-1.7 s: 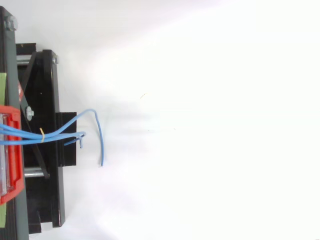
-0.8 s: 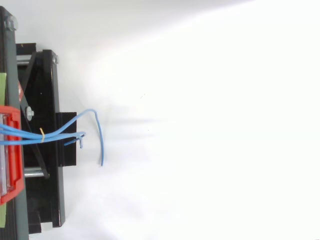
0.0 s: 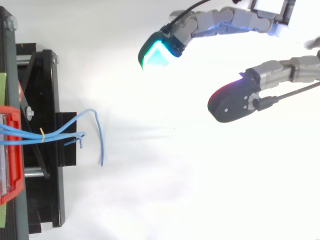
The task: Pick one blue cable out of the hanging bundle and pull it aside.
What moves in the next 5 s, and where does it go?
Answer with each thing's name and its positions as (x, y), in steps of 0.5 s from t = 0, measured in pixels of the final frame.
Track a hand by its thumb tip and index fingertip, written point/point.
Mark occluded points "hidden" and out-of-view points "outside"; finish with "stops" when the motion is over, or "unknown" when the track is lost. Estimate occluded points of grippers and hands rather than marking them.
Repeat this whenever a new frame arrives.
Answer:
blue cable with long bent end: (73, 120) (73, 120) (73, 120) (73, 120) (73, 120) (73, 121) (73, 122) (74, 123) (75, 125) (75, 131) (76, 133)
robot hand with glowing fingertips: (206, 106)/(149, 73) (202, 124)/(138, 85) (175, 97)/(126, 65) (112, 106)/(80, 81) (80, 127)/(52, 102) (73, 140)/(45, 116) (71, 152)/(43, 130) (68, 163)/(40, 143) (65, 173)/(36, 151) (64, 184)/(36, 170) (63, 179)/(38, 173)

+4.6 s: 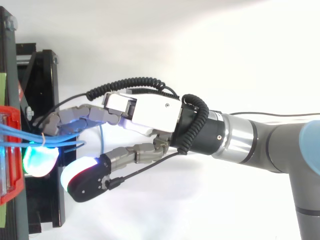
blue cable: (47, 143) (47, 142) (47, 140) (49, 138) (51, 130) (54, 125) (60, 122) (69, 115) (66, 116) (65, 113) (69, 109)
blue cable with long bent end: (75, 133) (76, 133) (75, 126) (75, 126) (74, 120) (74, 117) (77, 114) (80, 109) (78, 112) (78, 109) (80, 106)
blue cable with yellow tie: (51, 145) (51, 144) (51, 142) (51, 141) (51, 135) (51, 133) (52, 132) (53, 128) (53, 130) (53, 128) (53, 128)
robot hand with glowing fingertips: (64, 187)/(36, 175) (63, 176)/(38, 173) (61, 165)/(37, 161) (59, 167)/(38, 164) (57, 159)/(39, 157) (53, 148)/(42, 153) (56, 142)/(49, 150) (63, 137)/(57, 145) (74, 154)/(58, 146) (60, 131)/(58, 145) (61, 133)/(58, 143)

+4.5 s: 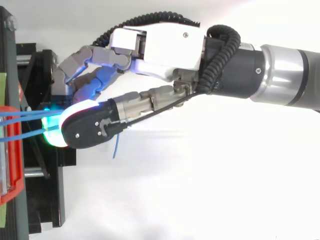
blue cable: (65, 113) (69, 109) (72, 106) (74, 104) (72, 105) (71, 104) (71, 104) (72, 95) (76, 92) (77, 92) (77, 86)
blue cable with long bent end: (78, 109) (80, 106) (82, 103) (83, 101) (83, 103) (81, 101) (83, 102) (82, 92) (82, 89) (83, 89) (81, 84)
blue cable with yellow tie: (53, 128) (53, 128) (54, 127) (54, 127) (54, 129) (54, 130) (54, 138) (53, 134) (53, 130) (53, 132) (53, 136)
robot hand with glowing fingertips: (60, 131)/(58, 145) (61, 133)/(58, 143) (63, 135)/(57, 142) (67, 140)/(58, 141) (82, 156)/(64, 141) (68, 134)/(64, 140) (85, 153)/(64, 140) (82, 148)/(62, 131) (67, 122)/(63, 128) (69, 120)/(66, 127) (70, 91)/(70, 116)

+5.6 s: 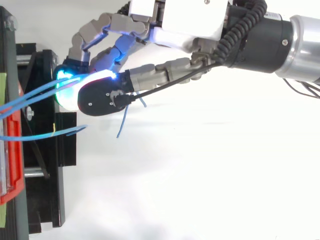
blue cable: (76, 80) (77, 74) (84, 80) (85, 80) (84, 77) (83, 74) (85, 76) (89, 71) (90, 69) (91, 70) (97, 83)
blue cable with long bent end: (80, 82) (80, 87) (83, 97) (84, 103) (85, 107) (85, 110) (86, 113) (84, 115) (87, 112) (86, 114) (88, 122)
robot hand with glowing fingertips: (77, 98)/(69, 109) (74, 88)/(74, 104) (78, 100)/(78, 111) (83, 105)/(80, 112) (87, 106)/(82, 110) (90, 107)/(84, 108) (99, 116)/(90, 109) (117, 130)/(92, 108) (99, 111)/(90, 105) (100, 106)/(95, 104) (120, 113)/(116, 110)

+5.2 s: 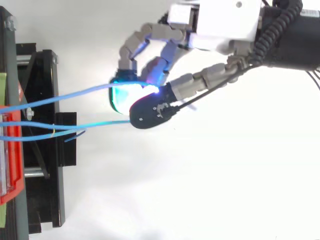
blue cable: (99, 88) (97, 87) (96, 83) (90, 91) (84, 100) (84, 100) (86, 102) (88, 110) (91, 119) (90, 119) (95, 119)
blue cable with long bent end: (89, 125) (75, 98) (76, 101) (75, 100) (75, 98) stops
robot hand with glowing fingertips: (128, 116)/(125, 113) (129, 109)/(126, 111) (127, 94)/(125, 97) (114, 97)/(109, 97) (99, 110)/(92, 106) (96, 102)/(92, 105) (93, 103)/(93, 108) (98, 113)/(99, 117) (105, 125)/(107, 126) (107, 132)/(109, 128) (106, 133)/(109, 128)

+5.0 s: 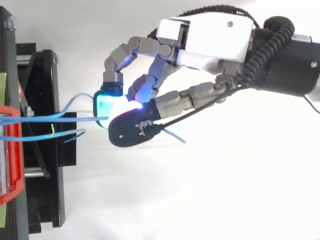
blue cable: (95, 119) (91, 139) (94, 140) stops
robot hand with glowing fingertips: (106, 133)/(109, 128) (110, 154)/(107, 158) stops

